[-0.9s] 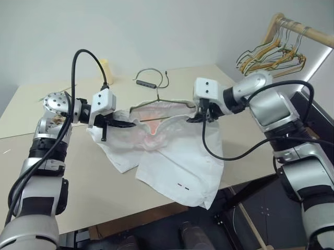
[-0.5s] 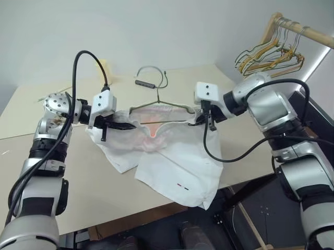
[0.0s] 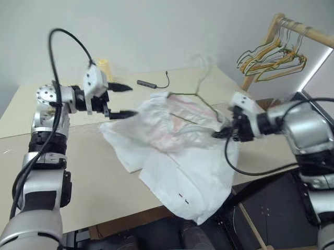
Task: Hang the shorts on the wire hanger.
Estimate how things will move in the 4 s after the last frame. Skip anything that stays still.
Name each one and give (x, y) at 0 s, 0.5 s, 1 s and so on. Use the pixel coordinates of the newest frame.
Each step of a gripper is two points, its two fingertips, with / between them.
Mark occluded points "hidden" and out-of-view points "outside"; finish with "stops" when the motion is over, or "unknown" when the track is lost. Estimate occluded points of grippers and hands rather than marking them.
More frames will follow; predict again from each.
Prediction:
white shorts: (177, 151) (221, 148) (270, 138) (293, 141) (296, 145) (289, 142) (278, 137) (296, 165) (307, 180)
green wire hanger: (194, 105) (261, 113) (314, 102) hidden hidden hidden (327, 99) hidden hidden
left gripper: (139, 113)/(133, 89) (159, 79)/(147, 61) (168, 74)/(156, 57) (166, 78)/(153, 59) (169, 74)/(157, 54) (174, 72)/(163, 53) (173, 82)/(161, 64) (146, 122)/(130, 102) (133, 144)/(116, 123)
right gripper: (211, 135)/(213, 134) (259, 144)/(260, 142) (297, 132)/(300, 130) (325, 131)/(327, 129) (313, 139)/(315, 137) (311, 143)/(314, 140) (319, 108)/(321, 105) (229, 115)/(237, 102) (190, 122)/(199, 104)

